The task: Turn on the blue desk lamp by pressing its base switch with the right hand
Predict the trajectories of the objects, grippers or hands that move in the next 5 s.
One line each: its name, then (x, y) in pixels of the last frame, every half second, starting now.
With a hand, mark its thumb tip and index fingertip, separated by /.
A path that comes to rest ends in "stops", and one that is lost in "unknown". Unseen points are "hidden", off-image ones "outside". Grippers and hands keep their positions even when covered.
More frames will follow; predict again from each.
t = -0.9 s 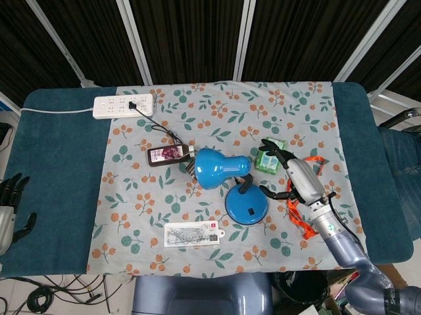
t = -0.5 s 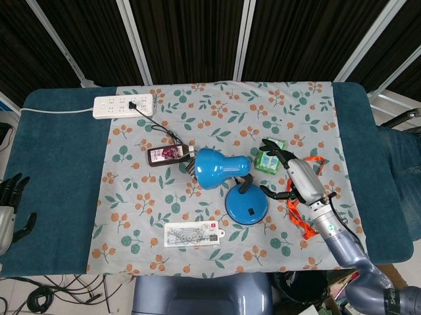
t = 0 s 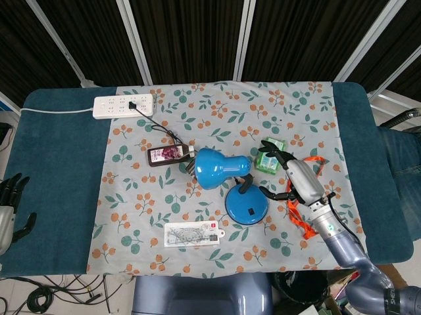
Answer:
right robot hand: (259, 187)/(261, 140) (266, 192)/(265, 149) (279, 210)/(271, 177) (276, 224)/(263, 200) (269, 229)/(253, 211) (266, 229)/(250, 213) (264, 228)/(250, 211) (264, 228)/(251, 213) (266, 226)/(254, 207) (280, 218)/(276, 182) (322, 216)/(321, 177)

